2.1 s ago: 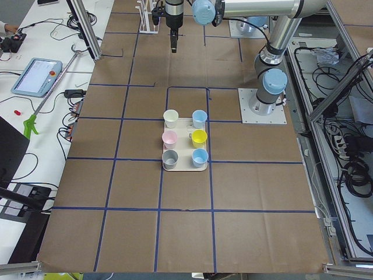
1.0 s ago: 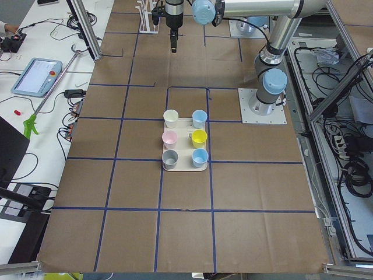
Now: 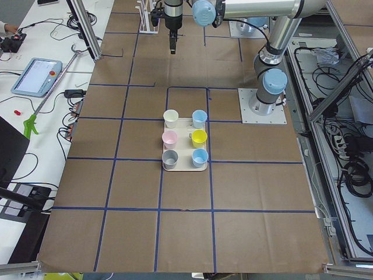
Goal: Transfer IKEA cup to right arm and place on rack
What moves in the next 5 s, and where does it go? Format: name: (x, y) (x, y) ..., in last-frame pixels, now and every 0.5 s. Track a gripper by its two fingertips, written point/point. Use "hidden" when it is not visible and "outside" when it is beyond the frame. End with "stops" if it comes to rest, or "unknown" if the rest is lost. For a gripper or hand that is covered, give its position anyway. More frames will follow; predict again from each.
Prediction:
white cup: (171, 118) (171, 118) (171, 118) (171, 118) (171, 118) (171, 119) (170, 119) (170, 119) (159, 93) (147, 62) (144, 38)
robot's left gripper: (173, 56)/(173, 44) (169, 78)/(170, 64) (166, 94)/(167, 80) (166, 108)/(167, 94) (174, 116)/(175, 103) (175, 117)/(175, 105) (175, 116)/(175, 113) (172, 113)/(172, 113) (157, 93)/(157, 92) (144, 57)/(144, 57) (146, 24)/(146, 24)
robot's right gripper: outside outside outside outside/(171, 5) outside/(173, 9) stops

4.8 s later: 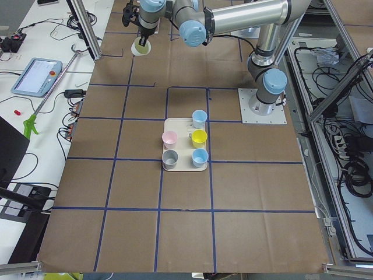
white cup: (141, 47) (147, 28) (154, 19) (163, 18) (172, 17) stops
robot's left gripper: (144, 39)/(144, 39) (152, 17)/(152, 17) (169, 16)/(169, 16) (178, 14)/(179, 14) (181, 15)/(182, 15) (180, 15)/(181, 15) (180, 15)/(180, 15) (180, 15)/(180, 15) (180, 15)/(180, 15) (179, 15)/(180, 15) (176, 17)/(182, 11)
robot's right gripper: outside/(173, 9) outside/(175, 12) outside/(175, 13) (166, 2)/(174, 15) (167, 4)/(175, 17) (168, 6)/(176, 19) (168, 9)/(176, 21) (168, 11)/(176, 22) (167, 12)/(175, 23) stops

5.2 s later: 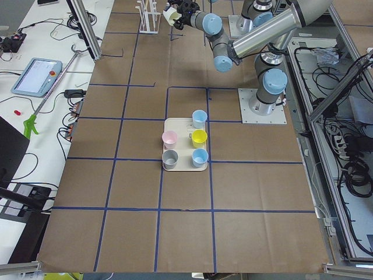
white cup: (171, 16) (162, 9) (154, 3) (147, 0) (141, 0) (135, 0) (136, 5) (138, 10) stops
robot's left gripper: (175, 19)/(183, 9) (172, 26)/(181, 12) (167, 41)/(171, 25) (164, 52)/(164, 36) (166, 51)/(166, 39) (169, 51)/(169, 39) (169, 51)/(170, 39) (180, 71)/(180, 58) (195, 91)/(195, 77) (196, 104)/(196, 91) (197, 113)/(197, 100)
robot's right gripper: (166, 13)/(172, 21) (158, 7)/(163, 16) outside outside outside outside outside (134, 2)/outside (134, 3)/outside outside outside

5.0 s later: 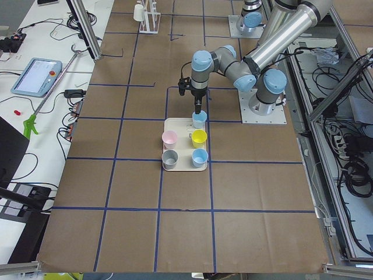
light blue cup: (199, 119) (199, 119) (197, 120) (194, 120) (181, 107) (156, 76) (145, 51) (141, 29) (144, 18) (151, 15) (155, 14)
robot's left gripper: (198, 114)/(198, 101) (200, 119)/(200, 106) (200, 118)/(200, 110) (198, 114)/(198, 114) (183, 105)/(183, 105) (155, 67)/(155, 67) (144, 29)/(144, 29) (146, 16)/(146, 15) (154, 14)/(154, 14) (161, 11)/(162, 11) (164, 12)/(164, 11)
robot's right gripper: outside outside outside outside outside outside outside outside outside/(161, 1) outside/(165, 9) outside/(165, 12)

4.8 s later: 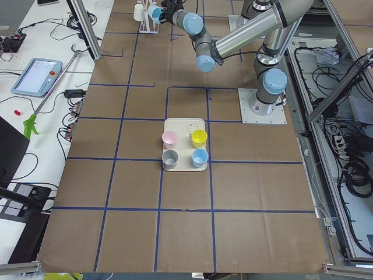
light blue cup: (155, 13) (156, 14) (156, 14) (156, 15) (156, 15) (156, 14) (156, 13) (154, 11) (148, 5) hidden hidden
robot's left gripper: (163, 11)/(164, 11) (164, 12)/(164, 11) (164, 12)/(164, 12) (164, 12)/(164, 12) (164, 12)/(164, 12) (164, 11)/(164, 11) (160, 13)/(167, 8) (154, 21)/(166, 10) (143, 35)/(154, 22) (131, 44)/(137, 29) (154, 50)/(156, 38)
robot's right gripper: outside/(165, 10) outside/(165, 13) (152, 3)/(162, 16) (151, 7)/(161, 20) (150, 8)/(160, 21) (151, 11)/(159, 20) (151, 11)/(159, 20) (148, 8)/(155, 18) outside/(145, 4) outside outside

